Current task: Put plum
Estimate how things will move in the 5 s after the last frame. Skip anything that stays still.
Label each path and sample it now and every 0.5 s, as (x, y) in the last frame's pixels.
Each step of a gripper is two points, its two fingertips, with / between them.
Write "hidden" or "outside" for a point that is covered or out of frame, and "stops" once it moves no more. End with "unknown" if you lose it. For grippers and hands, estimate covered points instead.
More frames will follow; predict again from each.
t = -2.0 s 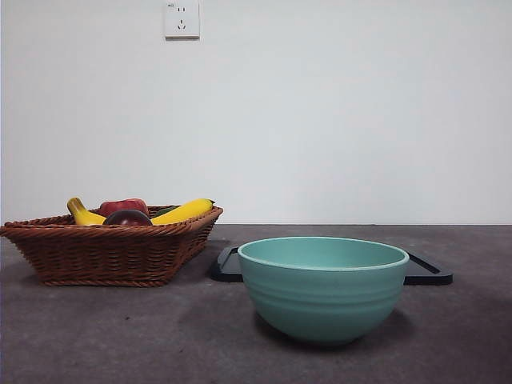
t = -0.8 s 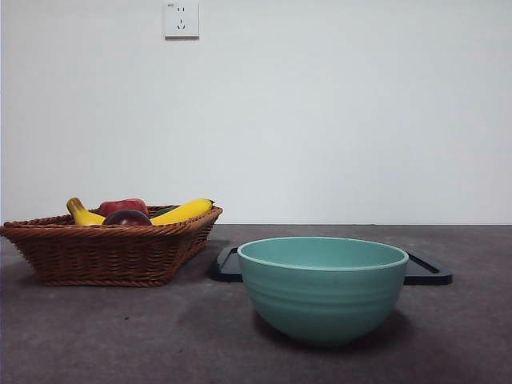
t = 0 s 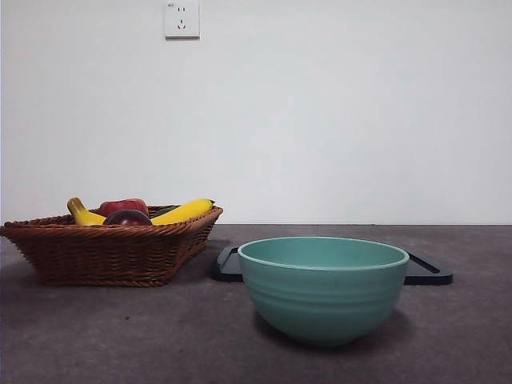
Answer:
dark red plum: (127, 233) (127, 233) (127, 233) (127, 233) (127, 233) (127, 233) (128, 223) (186, 92) (296, 135) (318, 254) (315, 272)
left gripper: outside outside outside (77, 148)/(139, 124) (95, 213)/(155, 200) (102, 242)/(160, 235) (109, 230)/(154, 226) (161, 101)/(210, 86) (264, 149)/(331, 133) (293, 259)/(355, 269) (289, 253)/(348, 260)

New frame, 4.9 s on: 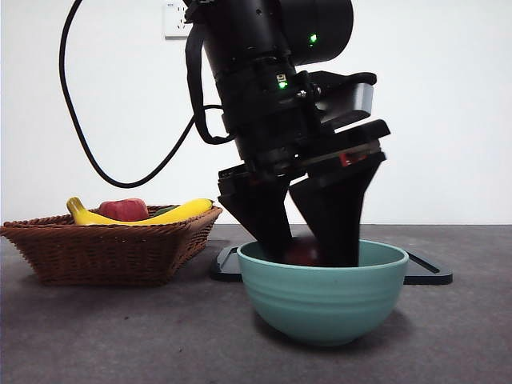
dark red plum: (314, 271) (317, 273) (318, 274) (318, 274) (318, 274) (318, 274) (314, 274) (323, 258) (314, 153) (323, 223) (322, 233)
teal ribbed bowl: (323, 290) (323, 290) (323, 290) (323, 290) (323, 290) (323, 290) (323, 290) (323, 274) (314, 161) (323, 230) (322, 242)
left gripper: (290, 270)/(349, 282) (285, 183)/(344, 175) (213, 69)/(267, 57) (117, 61)/(161, 12) (92, 100)/(131, 18) stops
right gripper: outside outside outside outside outside (422, 122)/(473, 162) (361, 226)/(413, 239) (365, 256)/(379, 256) (353, 152)/(362, 154) (358, 223)/(366, 223) (348, 187)/(375, 194)

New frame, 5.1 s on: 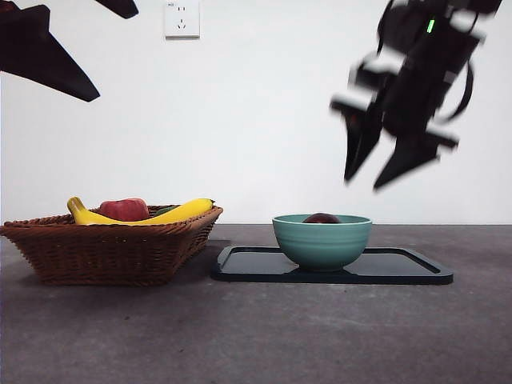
dark red plum: (322, 234) (322, 234) (322, 234) (322, 234) (322, 234) (322, 234) (322, 234) (322, 234) (322, 234) (322, 228) (297, 172)
left gripper: (95, 98)/(134, 15) (104, 93)/(143, 12) (106, 92)/(145, 10) (116, 88)/(158, 9) (152, 75)/(200, 5) (254, 104)/(303, 65) (291, 185)/(342, 169) (301, 217)/(353, 211) (301, 230)/(350, 228) (303, 225)/(344, 224) (278, 168)/(319, 165)
right gripper: (346, 182)/(376, 190) (426, 22)/(457, 39) (495, 41)/(510, 64) (502, 40)/(510, 64) stops

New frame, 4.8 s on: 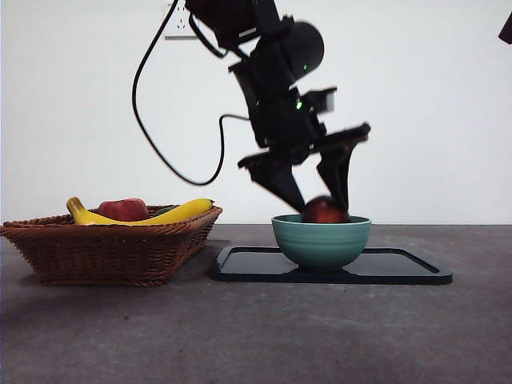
dark red plum: (324, 218) (251, 93) (175, 24) (123, 100) (125, 210) (129, 231) stops
left gripper: (305, 213)/(346, 213) (231, 91)/(271, 83) (152, 21)/(195, 12) (100, 92)/(147, 89) (107, 203)/(150, 202) (111, 231)/(156, 232) (105, 184)/(156, 178) (83, 103)/(131, 58) (60, 64)/(104, 0) (53, 61)/(96, 0) (53, 61)/(96, 0)
right gripper: (502, 40)/(510, 64) (502, 40)/(510, 64) (499, 37)/(510, 62) (495, 34)/(510, 61) (495, 34)/(510, 61) (495, 34)/(510, 61) (495, 34)/(510, 61) (495, 34)/(510, 61) (495, 34)/(510, 61) (479, 43)/(509, 70) (420, 104)/(459, 125)

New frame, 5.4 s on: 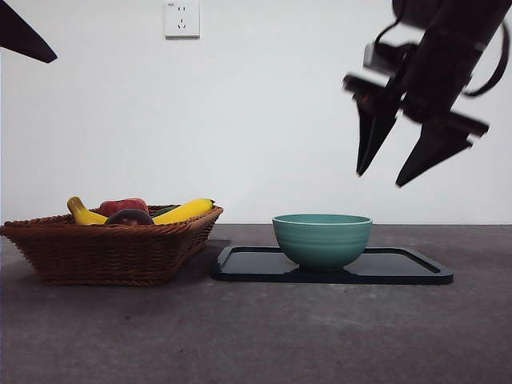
teal ribbed bowl: (322, 242) (322, 242) (324, 218) (346, 93) (356, 142) (337, 273) (328, 292) stops
left gripper: (53, 61)/(96, 0) (53, 61)/(96, 0) (50, 62)/(94, 0) (50, 62)/(94, 0) (50, 62)/(94, 0) (50, 62)/(94, 0) (50, 62)/(94, 0) (50, 62)/(94, 0) (50, 62)/(94, 0) (58, 48)/(85, 4) (63, 37)/(79, 12)
right gripper: (359, 174)/(398, 186) (349, 229)/(376, 235) (360, 204)/(367, 205) (391, 81)/(401, 84) (404, 121)/(418, 125) (376, 242)/(394, 242) (368, 203)/(396, 211) (380, 87)/(413, 110) (431, 58)/(462, 96) (435, 63)/(457, 91) (438, 68)/(453, 86)

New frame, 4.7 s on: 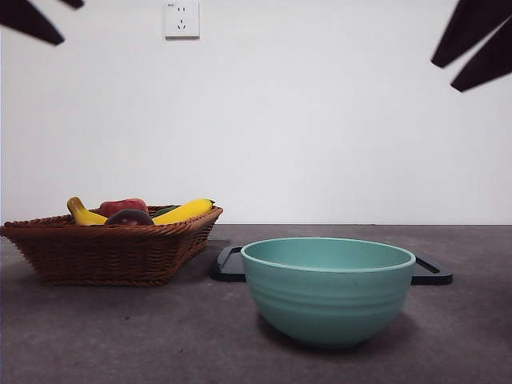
left gripper: (61, 42)/(82, 6) (64, 35)/(78, 15) (67, 28)/(75, 21) (68, 26)/(75, 19) outside outside outside outside outside outside outside
right gripper: (436, 65)/(455, 89) (439, 70)/(453, 85) (442, 74)/(450, 82) (442, 74)/(450, 82) (442, 74)/(450, 82) (442, 74)/(450, 82) (442, 74)/(450, 82) (439, 72)/(448, 80) (437, 70)/(446, 78) (437, 70)/(446, 78) (442, 60)/(451, 68)

